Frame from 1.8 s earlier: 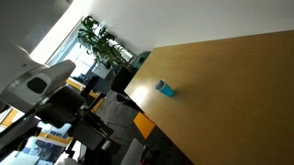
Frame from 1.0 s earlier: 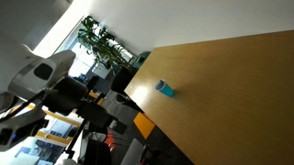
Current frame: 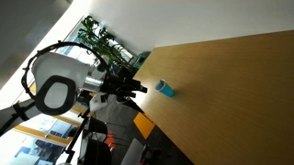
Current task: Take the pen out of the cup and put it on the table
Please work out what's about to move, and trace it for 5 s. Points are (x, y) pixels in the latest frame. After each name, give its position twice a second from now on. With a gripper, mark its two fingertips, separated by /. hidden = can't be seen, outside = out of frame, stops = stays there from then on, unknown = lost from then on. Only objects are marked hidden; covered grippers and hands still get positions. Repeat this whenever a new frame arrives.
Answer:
gripper: (146, 90)/(136, 95) (147, 87)/(137, 91) (149, 86)/(140, 90) (152, 86)/(142, 90) (152, 85)/(143, 89) (155, 83)/(147, 87) (158, 84)/(150, 88) (157, 84)/(149, 88) (157, 83)/(151, 86) (159, 84)/(154, 86) (160, 83)/(157, 84)

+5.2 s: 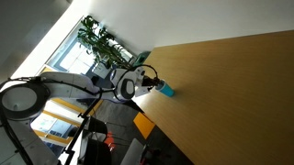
dark pen: (166, 88) (166, 88) (166, 88) (166, 88) (165, 87) (163, 87) (159, 84) (154, 78) (149, 73) (147, 63) (159, 67)
gripper: (161, 83)/(157, 84) (163, 83)/(159, 85) (163, 84)/(160, 85) (164, 85)/(162, 85) (164, 85)/(163, 85) (161, 84)/(160, 84) (157, 83)/(156, 83) (154, 80)/(153, 80) (148, 72)/(148, 72) (145, 61)/(144, 61) (156, 64)/(155, 64)

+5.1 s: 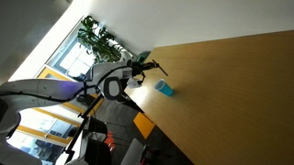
dark pen: (160, 68) (166, 75) (168, 81) (172, 87) (173, 89) (176, 92) (182, 93) (187, 94) (190, 95) stops
gripper: (158, 65)/(157, 65) (166, 71)/(165, 71) (166, 77)/(165, 77) (173, 83)/(172, 83) (177, 86)/(176, 86) (176, 87)/(175, 87) (182, 89)/(181, 89) (189, 91)/(188, 90) (191, 89)/(185, 88) (180, 80)/(170, 81) (169, 76)/(160, 78)

